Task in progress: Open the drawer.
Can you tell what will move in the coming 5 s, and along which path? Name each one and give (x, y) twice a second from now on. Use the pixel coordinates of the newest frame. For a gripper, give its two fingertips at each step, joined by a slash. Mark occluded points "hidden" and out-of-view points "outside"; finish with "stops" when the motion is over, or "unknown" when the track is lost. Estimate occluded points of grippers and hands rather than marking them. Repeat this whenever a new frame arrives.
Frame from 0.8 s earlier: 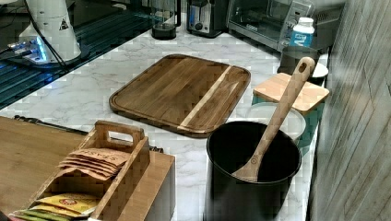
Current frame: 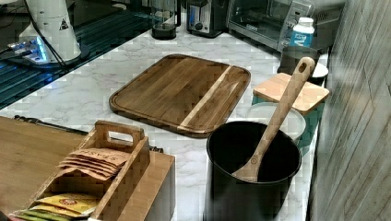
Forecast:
wooden drawer with black handle: (64, 175) (64, 175) (64, 175) (64, 175) (64, 175) (64, 175) (64, 175) (64, 175) (64, 175) (67, 170) (79, 148)
black robot gripper: outside outside outside (105, 80)/(134, 61) (89, 107)/(120, 87) (82, 126)/(115, 107) (83, 134)/(117, 119) (82, 134)/(117, 124) (83, 134)/(114, 122) (89, 131)/(115, 117) (107, 112)/(129, 103)

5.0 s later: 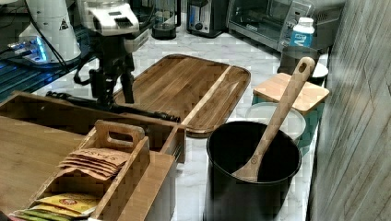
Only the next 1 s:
wooden drawer with black handle: (79, 148) (89, 137) (98, 125)
black robot gripper: (107, 112)/(129, 103) (116, 102)/(138, 94) (126, 92)/(147, 86)

